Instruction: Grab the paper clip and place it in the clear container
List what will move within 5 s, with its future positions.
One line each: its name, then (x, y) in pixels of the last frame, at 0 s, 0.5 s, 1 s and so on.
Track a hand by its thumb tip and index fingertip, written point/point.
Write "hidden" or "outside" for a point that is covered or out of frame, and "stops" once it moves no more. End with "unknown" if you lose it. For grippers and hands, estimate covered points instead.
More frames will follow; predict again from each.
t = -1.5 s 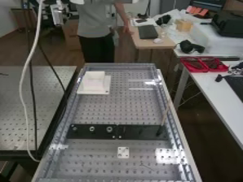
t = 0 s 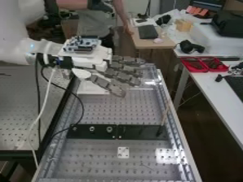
five-fingered robot hand: (116, 82)/(145, 62) (119, 104)/(150, 86) (122, 126)/(156, 111) (124, 139)/(160, 126) (124, 146)/(161, 134) (125, 149)/(162, 137) (125, 150)/(163, 137) (126, 150)/(163, 137) (126, 151)/(162, 138) (125, 152)/(160, 141) (125, 152)/(160, 142)
human hand in black glove on the left: (110, 7)/(114, 11) (112, 13)/(115, 18) (113, 19)/(117, 25) (115, 25)/(119, 30) (116, 27)/(120, 33) (117, 29)/(120, 34) (117, 29)/(120, 35) (118, 30)/(120, 36) (118, 32)/(120, 37) stops

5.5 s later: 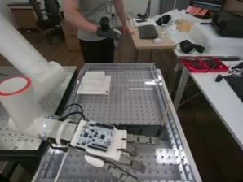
five-fingered robot hand: (126, 152)/(160, 141) (126, 152)/(160, 141) (126, 150)/(159, 138) (126, 120)/(155, 105) (127, 72)/(150, 52) (132, 61)/(149, 42) (139, 67)/(152, 50) (143, 72)/(154, 55) (141, 74)/(155, 56) (136, 68)/(154, 49) (128, 53)/(150, 30)
human hand in black glove on the left: (118, 33)/(120, 38) (118, 33)/(120, 38) (119, 30)/(122, 35) (120, 21)/(124, 24) (120, 11)/(122, 10) (122, 12)/(125, 12) (123, 17)/(128, 17) (125, 19)/(129, 19) (124, 18)/(129, 20) (120, 10)/(124, 11) outside
bare human hand on the right: (123, 33)/(132, 35) (124, 33)/(132, 35) (124, 33)/(132, 35) (124, 33)/(132, 35) (124, 33)/(132, 35) (124, 33)/(132, 35) (124, 33)/(132, 35) (124, 33)/(132, 35) (124, 33)/(132, 35) (124, 33)/(132, 35) (129, 31)/(139, 32)

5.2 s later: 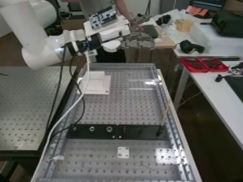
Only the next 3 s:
five-fingered robot hand: (125, 45)/(147, 20) (120, 43)/(149, 18) (115, 41)/(151, 16) (112, 40)/(153, 15) (113, 40)/(153, 16) (114, 40)/(153, 17) (115, 41)/(153, 18)

